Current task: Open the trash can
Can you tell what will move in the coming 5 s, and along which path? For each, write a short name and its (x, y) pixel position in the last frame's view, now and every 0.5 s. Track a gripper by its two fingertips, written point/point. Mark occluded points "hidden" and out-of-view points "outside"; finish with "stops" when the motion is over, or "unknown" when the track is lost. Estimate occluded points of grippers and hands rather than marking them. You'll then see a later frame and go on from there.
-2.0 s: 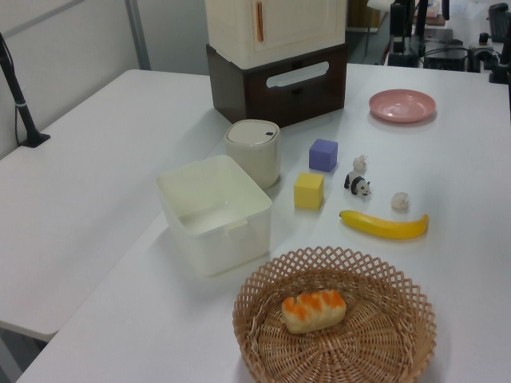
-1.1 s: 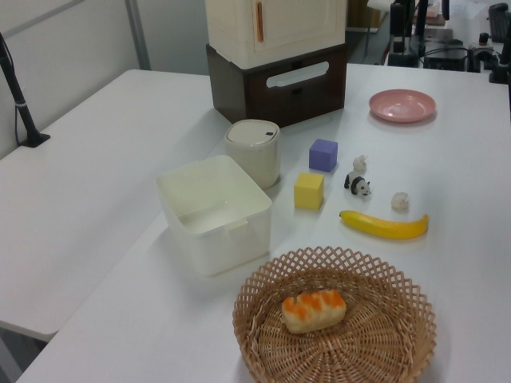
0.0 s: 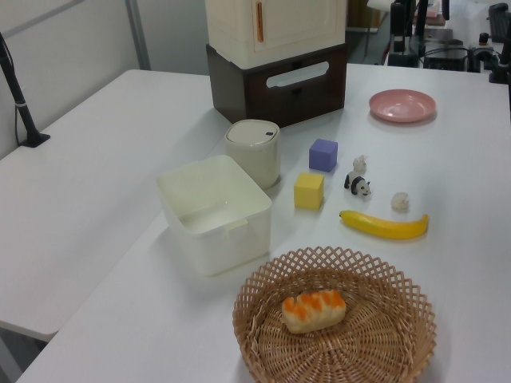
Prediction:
gripper: (407, 37)/(399, 51) (407, 37)/(399, 51) (407, 37)/(399, 51) (405, 37)/(398, 51) (404, 38)/(397, 53) (396, 43)/(389, 58) (384, 54)/(378, 70) (373, 64)/(370, 81) (368, 81)/(368, 85) (356, 85)/(356, 85) (329, 94)/(329, 94)

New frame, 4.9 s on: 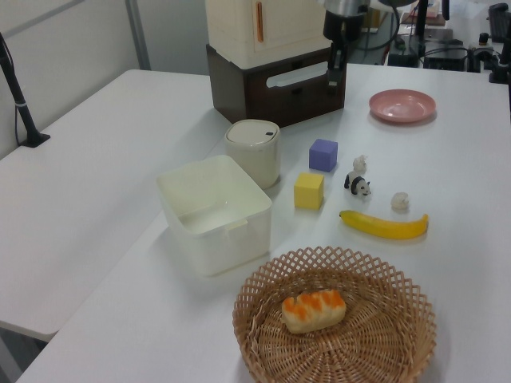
gripper: (331, 93)/(331, 93) (308, 102)/(308, 102) (280, 116)/(280, 117) (266, 123)/(266, 123) (264, 125)/(264, 125) (264, 130)/(264, 130) (265, 131)/(265, 131) (265, 131)/(265, 132) (265, 131)/(265, 132) (263, 121)/(263, 121) (285, 91)/(285, 91)

